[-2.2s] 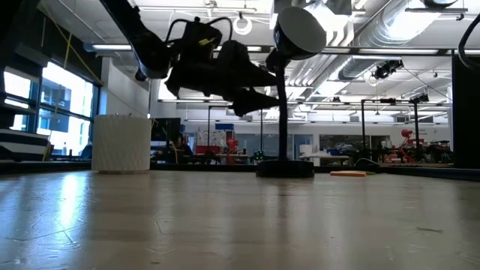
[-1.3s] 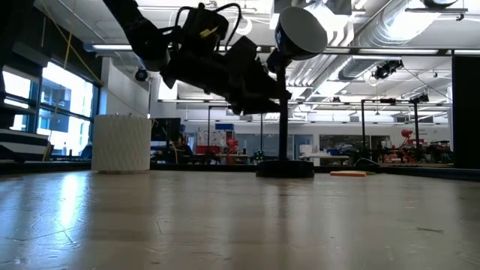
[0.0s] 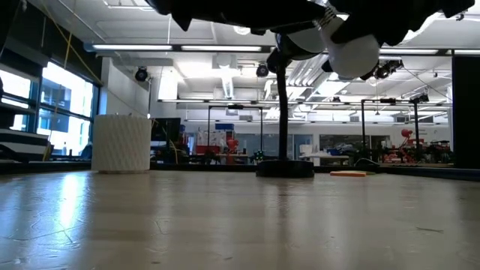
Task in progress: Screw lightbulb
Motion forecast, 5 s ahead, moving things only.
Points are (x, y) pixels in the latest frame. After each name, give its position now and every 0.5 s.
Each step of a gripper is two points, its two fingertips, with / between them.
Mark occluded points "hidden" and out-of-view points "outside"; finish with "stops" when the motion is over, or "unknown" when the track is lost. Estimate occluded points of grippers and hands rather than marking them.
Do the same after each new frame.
white lightbulb: (349, 46) (347, 46) (347, 46) (349, 45) (348, 53) (333, 82) (323, 78) hidden hidden hidden hidden
robot's left gripper: (330, 19)/(323, 13) (329, 15)/(325, 5) (336, 24)/(333, 16) (339, 12)/(337, 7) (334, 27)/(332, 22) (320, 60)/(319, 55) (288, 39)/(286, 31) outside outside stops
robot's right gripper: (331, 41)/(323, 66) (329, 40)/(321, 66) (329, 40)/(321, 66) (329, 40)/(320, 66) (332, 40)/(325, 71) (345, 62)/(339, 79) (381, 3)/(373, 20) outside outside outside outside

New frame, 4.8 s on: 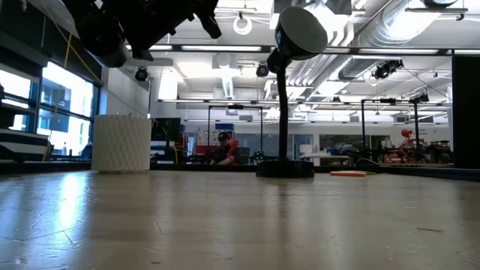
white lightbulb: hidden hidden hidden hidden hidden hidden (305, 1) (313, 11) (316, 18) stops
robot's left gripper: outside outside outside outside outside (247, 16)/outside (249, 67)/(249, 51) (256, 79)/(253, 65) (280, 87)/(269, 72) (289, 65)/(274, 55) (291, 62)/(273, 52)
robot's right gripper: outside outside outside outside outside outside outside (313, 20)/(316, 12) (312, 21)/(315, 14) stops

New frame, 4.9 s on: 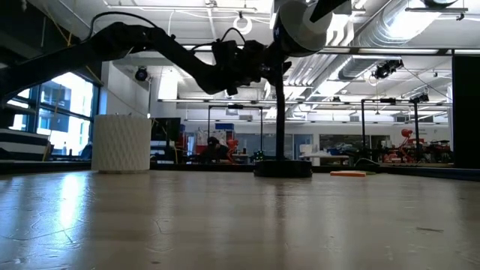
black desk lamp: (289, 89) (287, 90) (285, 90) (290, 84) (292, 81) (293, 81) (293, 82) (297, 81) (301, 80) stops
white lightbulb: (317, 18) (319, 20) (322, 22) (313, 10) (311, 4) (312, 3) (315, 3) (316, 4) (318, 5) stops
robot's left gripper: (291, 62)/(273, 52) (291, 56)/(274, 47) (288, 55)/(274, 48) (297, 42)/(280, 35) (301, 35)/(284, 28) (303, 36)/(285, 28) (304, 35)/(287, 27) (303, 34)/(286, 28) (304, 31)/(286, 25) (304, 31)/(287, 25) (307, 30)/(290, 24)
robot's right gripper: (312, 21)/(315, 15) (313, 22)/(315, 16) (318, 33)/(321, 24) (307, 15)/(314, 7) (304, 11)/(311, 5) (305, 24)/(308, 13) (303, 30)/(305, 19) (290, 24)/(304, 30) (296, 10)/(311, 27) stops

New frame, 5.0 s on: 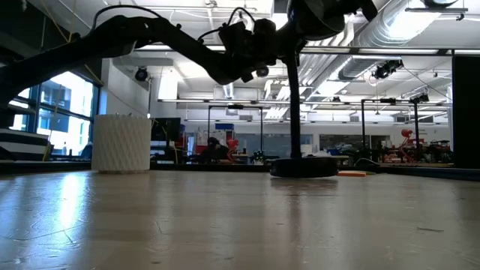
black desk lamp: (305, 79) (306, 79) (306, 78) (307, 78) (306, 79) (301, 79) (305, 77) (314, 70) (300, 77) (296, 80) (299, 83)
white lightbulb: (321, 3) (322, 3) (321, 2) (324, 5) (326, 7) (328, 8) (327, 4) (337, 0) (339, 3) (338, 2) (336, 0)
robot's left gripper: (307, 30)/(290, 24) (306, 30)/(288, 24) (306, 30)/(288, 24) (308, 30)/(291, 23) (307, 30)/(290, 24) (307, 30)/(289, 24) (306, 31)/(288, 24) (308, 29)/(289, 22) (301, 35)/(283, 26) (307, 43)/(287, 29) (298, 49)/(280, 36)
robot's right gripper: (296, 10)/(311, 26) (296, 10)/(311, 28) (295, 8)/(309, 26) (290, 3)/(308, 25) (303, 20)/(322, 37) (310, 26)/(323, 37) (305, 16)/(317, 27) (304, 10)/(315, 19) (323, 9)/(335, 15) outside/(342, 5) outside/(340, 3)

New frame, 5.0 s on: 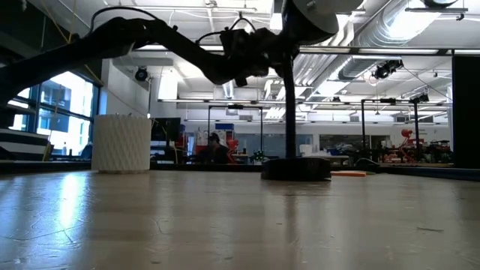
white lightbulb: (336, 0) (336, 0) (336, 0) (349, 0) (363, 0) (331, 0) (310, 1) (308, 2) (311, 1) (313, 1) (320, 1)
robot's left gripper: (298, 49)/(280, 36) (290, 54)/(273, 40) (273, 53)/(259, 39) outside (269, 2)/outside outside outside outside outside outside (271, 5)/outside
robot's right gripper: outside/(340, 3) outside/(339, 2) outside/(340, 0) outside outside outside outside/(292, 8) outside/(292, 8) outside/(294, 10) outside/(288, 7) outside

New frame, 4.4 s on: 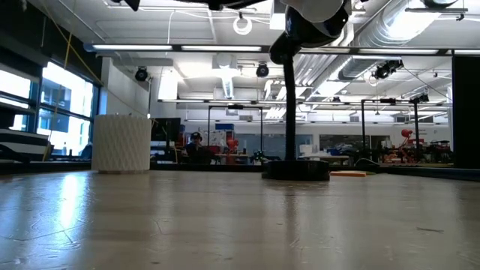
white lightbulb: (312, 2) (318, 1) (325, 1) (331, 0) (327, 0) (325, 1) (330, 0) hidden hidden (325, 3) (316, 8)
robot's left gripper: outside (278, 4)/outside outside outside outside outside (251, 58)/(246, 43) (252, 62)/(251, 50) (258, 58)/(254, 47) (289, 62)/(277, 49) (291, 58)/(278, 45)
robot's right gripper: outside/(290, 10) outside outside outside outside outside outside outside (346, 4)/outside (334, 3)/outside (312, 23)/(315, 12)

